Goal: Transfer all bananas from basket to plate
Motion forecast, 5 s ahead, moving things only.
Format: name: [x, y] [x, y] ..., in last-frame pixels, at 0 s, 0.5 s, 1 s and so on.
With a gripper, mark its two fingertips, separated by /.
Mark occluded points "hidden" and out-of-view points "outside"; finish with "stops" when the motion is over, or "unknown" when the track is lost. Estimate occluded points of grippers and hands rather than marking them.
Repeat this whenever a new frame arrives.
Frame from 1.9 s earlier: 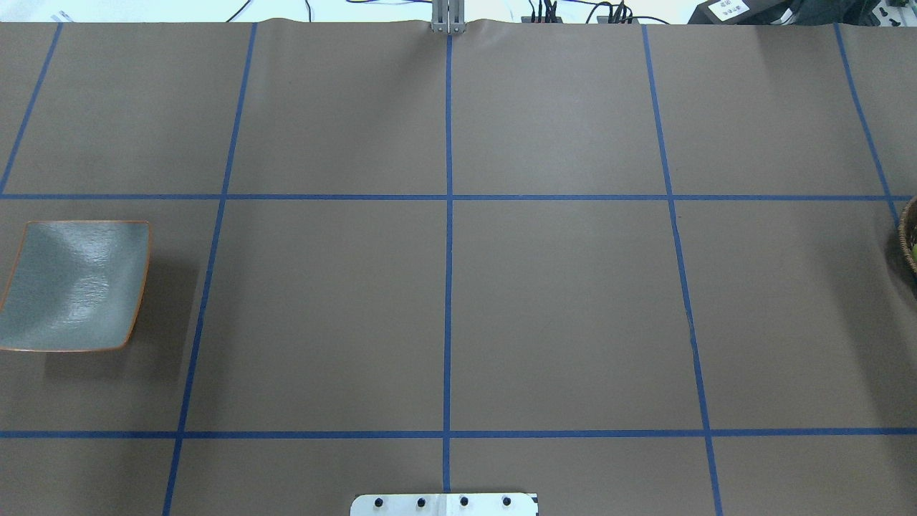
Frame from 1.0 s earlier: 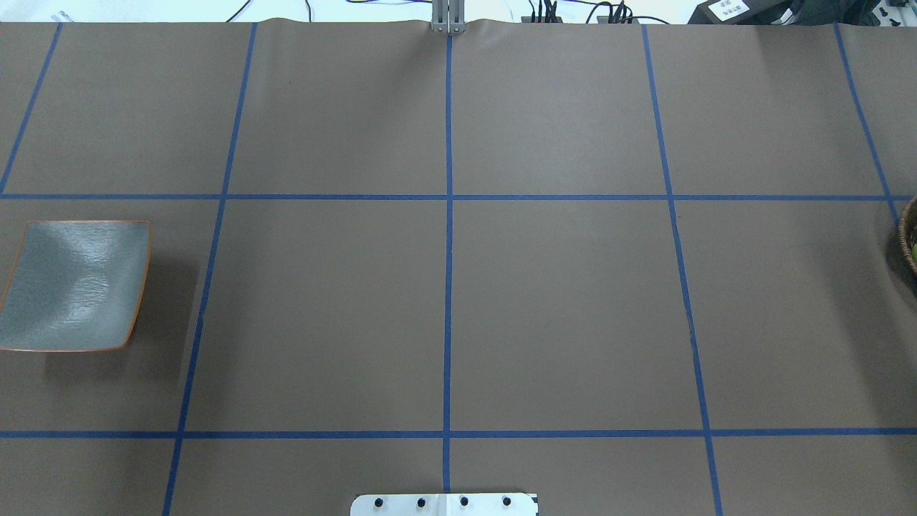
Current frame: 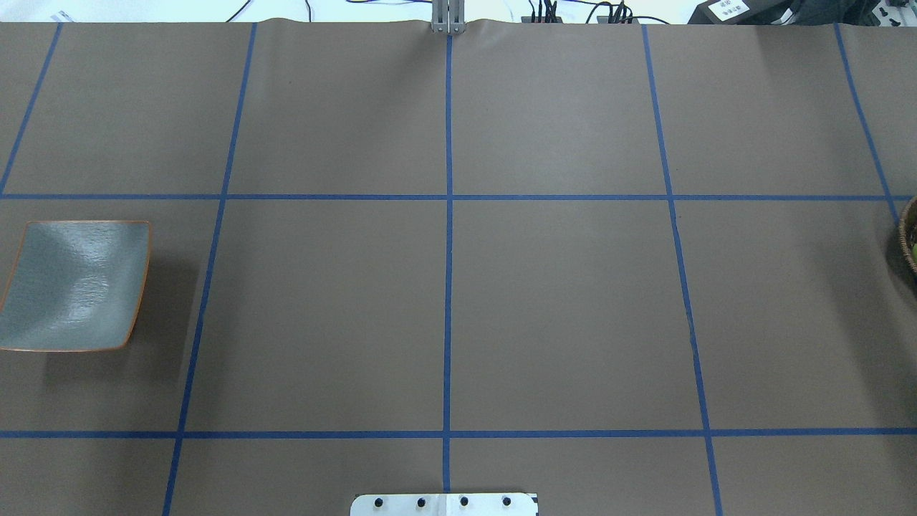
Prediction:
yellow banana: hidden hidden hidden hidden hidden hidden [913, 205] hidden hidden hidden [727, 52]
robot's right gripper: outside outside outside outside outside outside outside outside outside [877, 105]/[903, 98] [705, 108]/[727, 98]

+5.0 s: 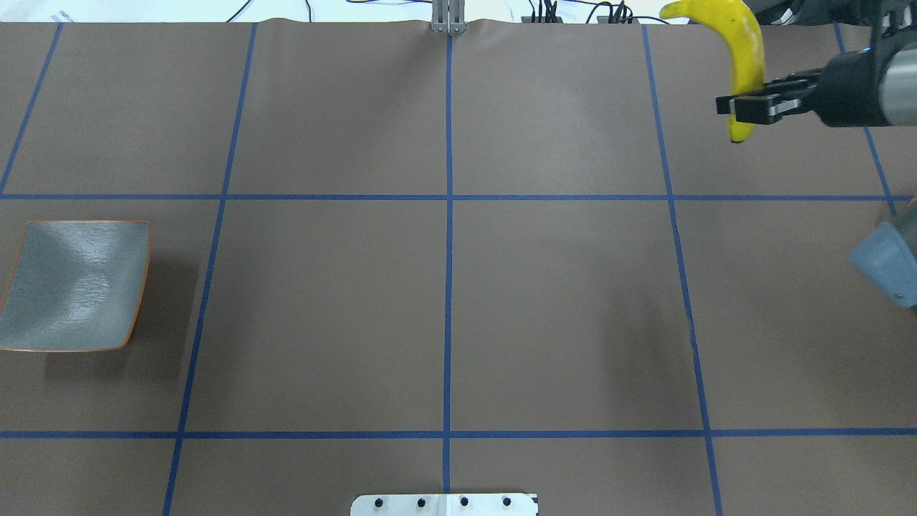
yellow banana: [734, 50] [603, 85] [535, 96] [495, 80] [456, 63] [433, 23] hidden [372, 32] [366, 38] [356, 46] [352, 48]
robot's left gripper: outside outside outside/[32, 12] [148, 58]/[194, 13] [215, 68]/[269, 22] [249, 52]/[303, 6] [278, 42]/outside [286, 41]/outside [292, 45]/outside [294, 45]/outside [300, 45]/outside
robot's right gripper: [712, 106]/[734, 96] [590, 140]/[616, 129] [536, 150]/[565, 138] [508, 148]/[539, 135] [469, 130]/[500, 117] [445, 84]/[475, 73] [411, 60]/[441, 50] [388, 85]/[418, 75] [375, 100]/[405, 89] [367, 107]/[397, 95] [361, 106]/[393, 94]

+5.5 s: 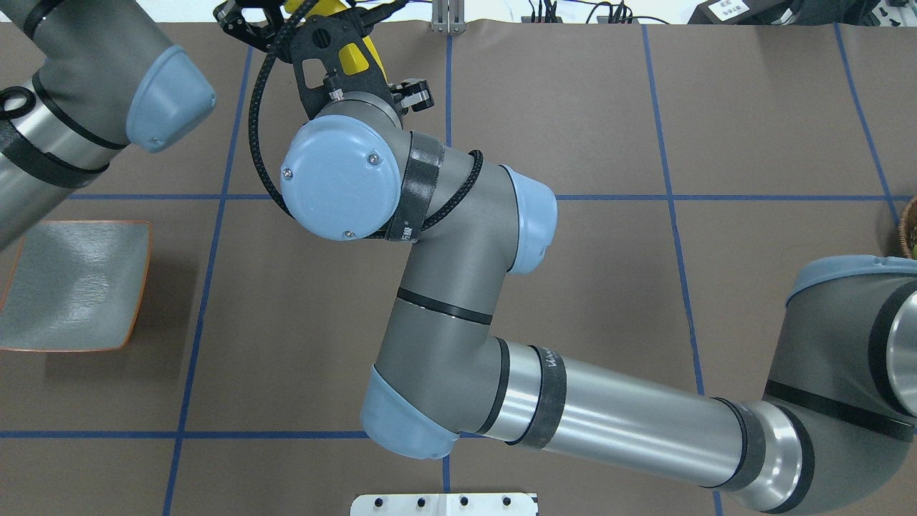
yellow banana: [348, 49] [346, 49] [348, 49] [343, 58] [301, 101] [224, 166] [119, 237] [51, 272] [42, 274] [54, 275] [68, 277]
robot's left gripper: [309, 47]/[350, 5] [321, 44]/[347, 17] [322, 44]/[347, 17] [319, 46]/[343, 21] [279, 75]/[304, 51] [205, 128]/[231, 108] [108, 196]/[137, 187] [43, 232]/[73, 229] [31, 240]/[63, 239] [46, 244]/[78, 244] [65, 235]/[99, 237]
robot's right gripper: [359, 105]/[391, 93] [361, 104]/[393, 92] [361, 110]/[404, 96] [374, 125]/[444, 103] [489, 84]/[554, 64] [627, 58]/[687, 30] [770, 55]/[824, 17] [878, 64]/outside outside outside outside

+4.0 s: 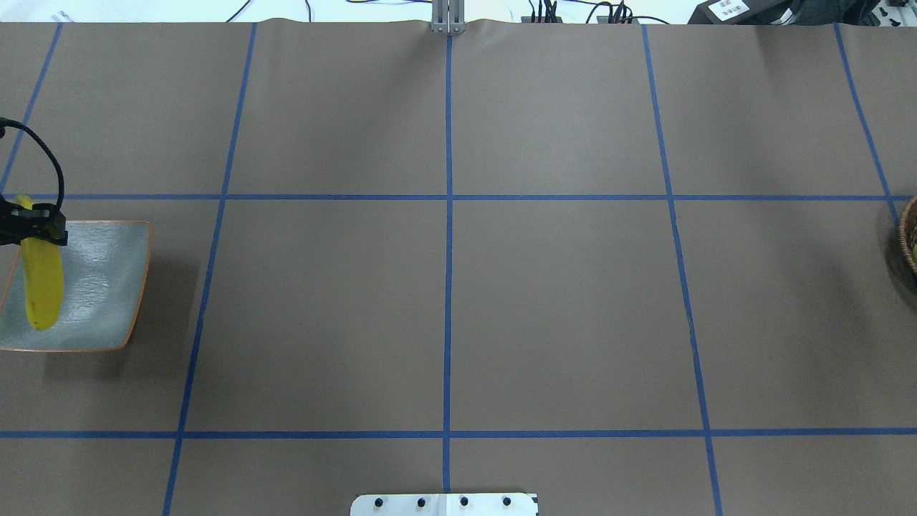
yellow banana: [42, 274] [55, 275] [68, 277] [81, 278] stops
robot's left gripper: [31, 241]/[63, 239] [47, 244]/[79, 243] [65, 235]/[100, 237] [60, 236]/[103, 239] [64, 216]/[127, 222] [82, 201]/[145, 208] stops

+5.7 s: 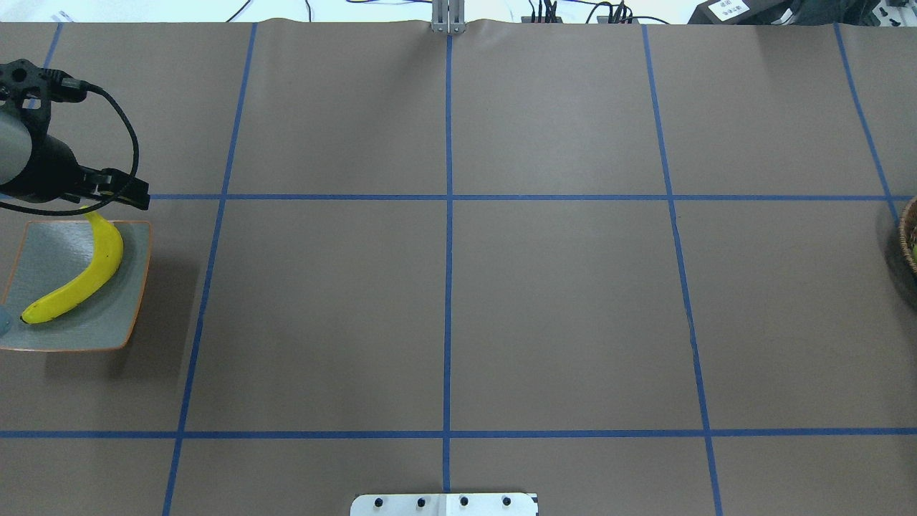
yellow banana: hidden hidden hidden hidden hidden hidden hidden [776, 97] [590, 103] [508, 117] [475, 125]
robot's left gripper: [82, 197]/[145, 204] [81, 198]/[145, 205] [82, 198]/[145, 205] [82, 199]/[145, 206] [81, 200]/[144, 207] [83, 201]/[145, 207] [84, 200]/[147, 207] [95, 195]/[157, 201] [165, 158]/[227, 155] [244, 124]/[303, 114] [296, 105]/[346, 99]
robot's right gripper: outside outside outside outside outside outside outside [733, 89]/[758, 79] [565, 94]/[593, 92] [493, 99]/[522, 106] [470, 88]/[498, 107]

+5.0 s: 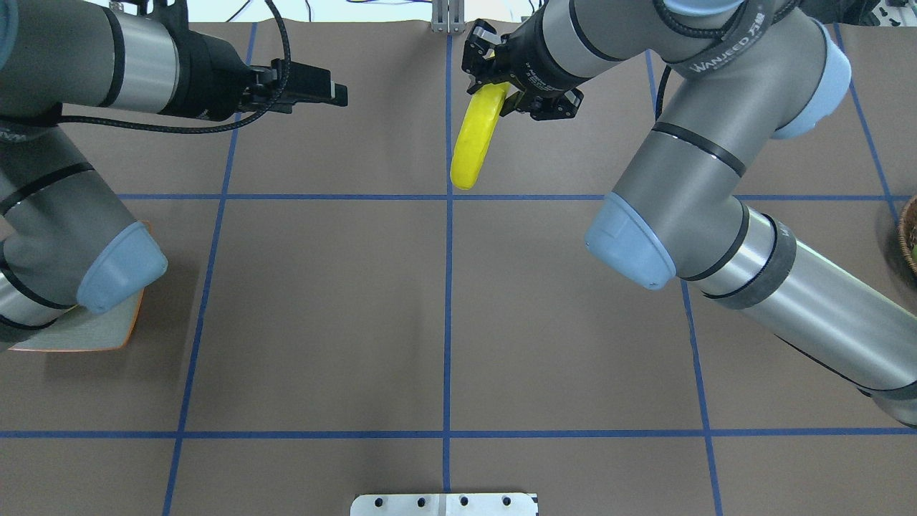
yellow banana: [477, 126] [444, 117] [433, 119] [425, 123] [424, 133] [421, 138] [418, 142] [419, 144] [411, 143] [349, 178] [271, 225]
robot's left gripper: [294, 106]/[345, 99] [344, 112]/[392, 112] [367, 127]/[414, 136] [389, 149]/[437, 164] [394, 149]/[441, 164] [398, 150]/[440, 163] [413, 150]/[436, 157] [414, 149]/[436, 156] [408, 154]/[429, 160] [343, 187]/[363, 193] [258, 238]/[276, 245]
robot's right gripper: [472, 89]/[499, 108] [435, 73]/[462, 96] [435, 79]/[462, 102] [425, 79]/[453, 103] [426, 93]/[453, 116] [421, 97]/[449, 121] [418, 101]/[447, 124] [415, 95]/[456, 125] [422, 65]/[492, 111] [525, 60]/[594, 90] [647, 51]/[717, 61]

